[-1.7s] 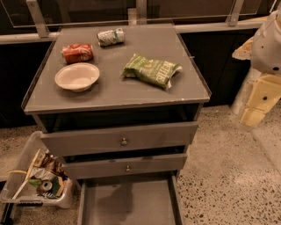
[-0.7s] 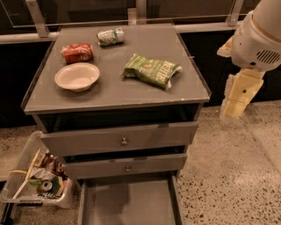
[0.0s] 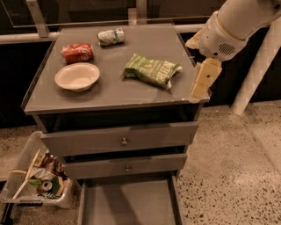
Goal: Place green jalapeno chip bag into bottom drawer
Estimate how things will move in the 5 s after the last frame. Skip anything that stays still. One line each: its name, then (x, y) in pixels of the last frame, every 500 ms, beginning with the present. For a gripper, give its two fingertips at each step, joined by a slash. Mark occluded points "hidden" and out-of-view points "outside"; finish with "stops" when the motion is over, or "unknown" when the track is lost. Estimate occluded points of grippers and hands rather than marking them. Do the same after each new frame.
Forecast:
robot gripper: (186, 44)/(194, 101) (183, 41)/(187, 97) (181, 38)/(180, 94) (174, 37)/(167, 90) (167, 40)/(159, 88) (162, 45)/(154, 87) (159, 49)/(151, 88) (156, 55)/(149, 87) (152, 61)/(147, 82) (150, 64)/(147, 78) (150, 65)/(148, 75)

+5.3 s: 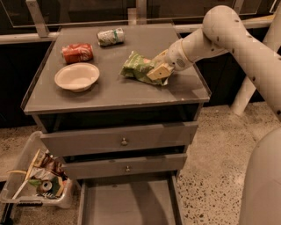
green jalapeno chip bag: (146, 69) (149, 73) (153, 74) (159, 78) (165, 88) (168, 106) (167, 125) (164, 135) (159, 160) (157, 177) (159, 187)
robot gripper: (150, 65)/(148, 75) (153, 67)/(150, 78) (157, 67)/(154, 80) (163, 70)/(160, 84) (171, 80)/(168, 94) (174, 98)/(171, 114) (173, 117)/(171, 133) (170, 127)/(168, 143) (166, 152)/(163, 167) (164, 171)/(161, 185) (165, 181)/(162, 194)

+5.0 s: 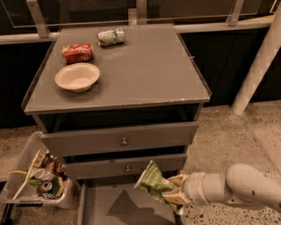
green jalapeno chip bag: (159, 187) (159, 183) (159, 179) (159, 179) (159, 179) (162, 182) (160, 186) (155, 193) (148, 206) (144, 204) (140, 199)
robot gripper: (165, 181)/(162, 194) (164, 178)/(161, 191) (164, 175)/(161, 187) (163, 175)/(160, 186) (162, 176)/(160, 187) (165, 178)/(163, 189) (163, 182)/(161, 192) (158, 189)/(156, 199) (151, 200)/(149, 210) (147, 199)/(145, 209) (144, 195)/(142, 204)

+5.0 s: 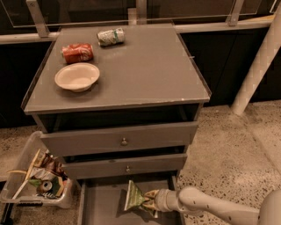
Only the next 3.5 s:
green jalapeno chip bag: (140, 199) (141, 199) (140, 198) (139, 196) (138, 196) stops

